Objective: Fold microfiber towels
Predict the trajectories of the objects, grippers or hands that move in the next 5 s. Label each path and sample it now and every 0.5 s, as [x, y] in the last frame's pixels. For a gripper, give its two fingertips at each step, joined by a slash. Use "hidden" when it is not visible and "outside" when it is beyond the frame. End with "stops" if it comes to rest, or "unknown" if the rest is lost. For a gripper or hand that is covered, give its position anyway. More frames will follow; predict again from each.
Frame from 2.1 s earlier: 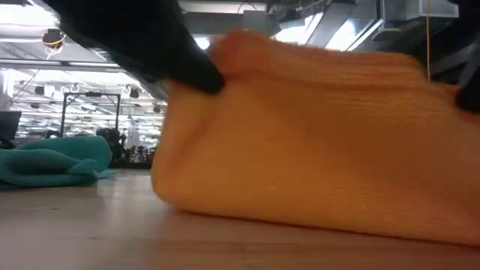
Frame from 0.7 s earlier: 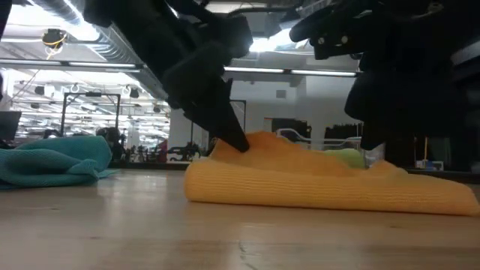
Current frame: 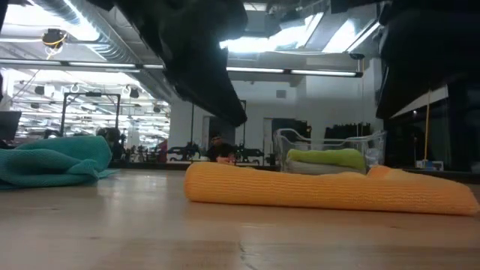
orange microfiber towel: [327, 190] [327, 190] [327, 190] [327, 190] [327, 190] [327, 190] [327, 190] [336, 177] [327, 190] stops
robot's left gripper: [240, 127]/[243, 126] [236, 123]/[239, 120] [233, 126]/[235, 123] [232, 126]/[235, 124] [231, 128]/[234, 125] [231, 128]/[234, 125] [232, 127]/[234, 125] [231, 127]/[234, 125] [225, 131]/[228, 130] stops
robot's right gripper: [384, 118]/[384, 107] [356, 48]/[357, 46] [456, 55]/[454, 62] [430, 149]/[429, 157] [390, 155]/[395, 169] [376, 176]/[383, 187] [382, 183]/[384, 185] [354, 132]/[355, 133] [376, 139]/[379, 148] [385, 166]/[396, 173] [368, 162]/[378, 173]

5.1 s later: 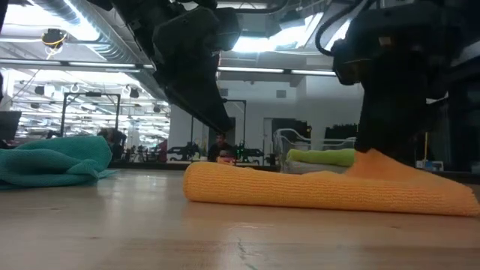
orange microfiber towel: [330, 187] [330, 188] [326, 182] [315, 166] [311, 154] [313, 155] [307, 151] [300, 148] stops
robot's left gripper: [224, 132]/[227, 130] [224, 132]/[226, 130] [224, 132]/[226, 131] [224, 132]/[226, 131] [252, 108]/[255, 106] [276, 91]/[279, 85] [286, 92]/[291, 80] [268, 125]/[273, 116] [223, 165]/[225, 159] [206, 167]/[206, 164] [209, 164]/[210, 164]
robot's right gripper: [361, 152]/[371, 165] [368, 183]/[375, 188] [352, 173]/[352, 173] [312, 133]/[312, 133] [300, 93]/[300, 93] [312, 102]/[312, 102] [299, 88]/[300, 88] [295, 79]/[295, 79] [307, 90]/[307, 90] stops

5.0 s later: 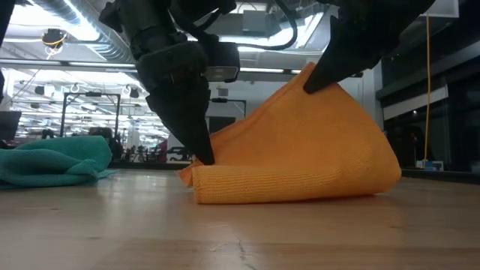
orange microfiber towel: [301, 149] [296, 150] [290, 152] [287, 157] [288, 166] [288, 175] [289, 181] [289, 182] [290, 185] [290, 189] [291, 193]
robot's left gripper: [209, 164]/[210, 164] [215, 116]/[215, 116] [209, 127]/[209, 127] [209, 132]/[210, 132] [214, 130]/[216, 130] [217, 105]/[217, 99] [234, 162]/[234, 163] [232, 197]/[230, 202] [227, 208]/[226, 214] [208, 204]/[201, 211] [169, 143]/[162, 135]
robot's right gripper: [307, 90]/[307, 90] [305, 88]/[305, 88] [306, 99]/[306, 99] [311, 121]/[313, 120] [314, 128]/[321, 126] [343, 131]/[339, 133] [359, 176]/[342, 166] [363, 206]/[346, 193] [368, 210]/[353, 197] [384, 218]/[369, 208] [395, 202]/[382, 208]

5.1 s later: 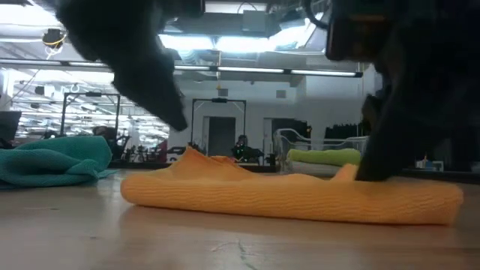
orange microfiber towel: [291, 194] [291, 194] [291, 194] [291, 194] [291, 193] [290, 193] [291, 194] [309, 192] [323, 192] [319, 195] [319, 195]
robot's left gripper: [177, 134]/[170, 121] [208, 155]/[216, 145] [203, 193]/[212, 194] [220, 148]/[231, 141] [218, 112]/[226, 101] [220, 111]/[228, 99] [220, 111]/[228, 100] [220, 111]/[227, 100] [220, 112]/[227, 101] [219, 113]/[226, 102] [220, 112]/[224, 104]
robot's right gripper: [377, 181]/[366, 194] [325, 115]/[322, 118] [356, 170]/[356, 164] [353, 170]/[360, 168] [350, 173]/[363, 173] [348, 189]/[360, 188] [345, 178]/[345, 178] [363, 126]/[363, 126] [400, 153]/[403, 153] [406, 144]/[413, 144] [459, 52]/[429, 77]

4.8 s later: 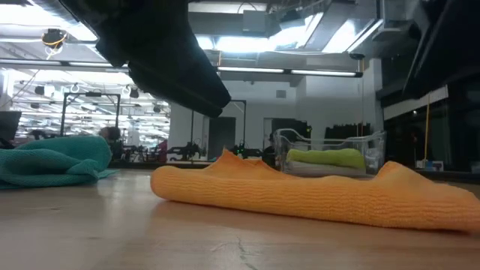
orange microfiber towel: [319, 195] [319, 195] [276, 189] [263, 183] [262, 185] [261, 186] [231, 188] [192, 187] [223, 187] [257, 181] [257, 181]
robot's left gripper: [218, 113]/[225, 103] [214, 122]/[221, 106] [191, 196]/[202, 201] [214, 159]/[221, 162] [280, 140]/[299, 126] [256, 197]/[271, 188] [139, 197]/[128, 194] [178, 132]/[188, 130] [215, 188]/[219, 192] [258, 170]/[265, 167] [207, 120]/[189, 98]
robot's right gripper: [422, 86]/[411, 99] [432, 54]/[411, 76] [388, 61]/[382, 78] [392, 64]/[385, 81] outside outside outside outside outside outside outside

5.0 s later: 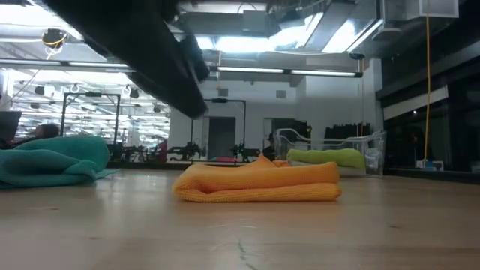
robot's left gripper: [207, 120]/[189, 98] [220, 59]/[189, 8] [241, 80]/[228, 32] [233, 91]/[220, 50] [234, 91]/[222, 51] [233, 89]/[219, 47] [238, 87]/[227, 47] [258, 95]/[258, 73] [248, 98]/[243, 76] [219, 124]/[209, 120] [208, 161]/[199, 172]
robot's right gripper: outside outside [342, 9]/[340, 18] [390, 115]/[395, 99] outside outside/[381, 117] [376, 24]/[335, 42] [361, 12]/[331, 43] [342, 10]/[320, 43] [341, 96]/[311, 107] [327, 179]/[299, 168]

